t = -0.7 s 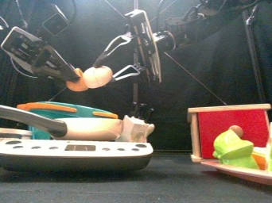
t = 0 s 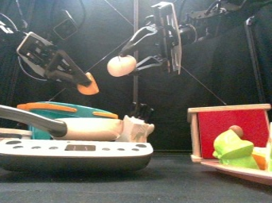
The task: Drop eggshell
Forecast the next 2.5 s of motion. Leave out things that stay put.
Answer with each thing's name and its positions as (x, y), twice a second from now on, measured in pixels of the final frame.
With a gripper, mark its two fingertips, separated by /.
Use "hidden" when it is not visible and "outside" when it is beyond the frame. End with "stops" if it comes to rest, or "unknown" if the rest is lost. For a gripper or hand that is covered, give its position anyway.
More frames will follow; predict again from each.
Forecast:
orange eggshell half: (88, 84) (111, 103) (121, 116) hidden hidden (170, 150)
pale toy egg: (122, 66) (132, 69) (137, 71) stops
left gripper: (91, 83)/(87, 76) (116, 103)/(112, 99) (128, 116)/(123, 115) (129, 121)/(121, 121) (127, 111)/(120, 115) (125, 100)/(121, 106)
right gripper: (119, 55)/(131, 71) (131, 59)/(142, 74) (136, 61)/(146, 75) stops

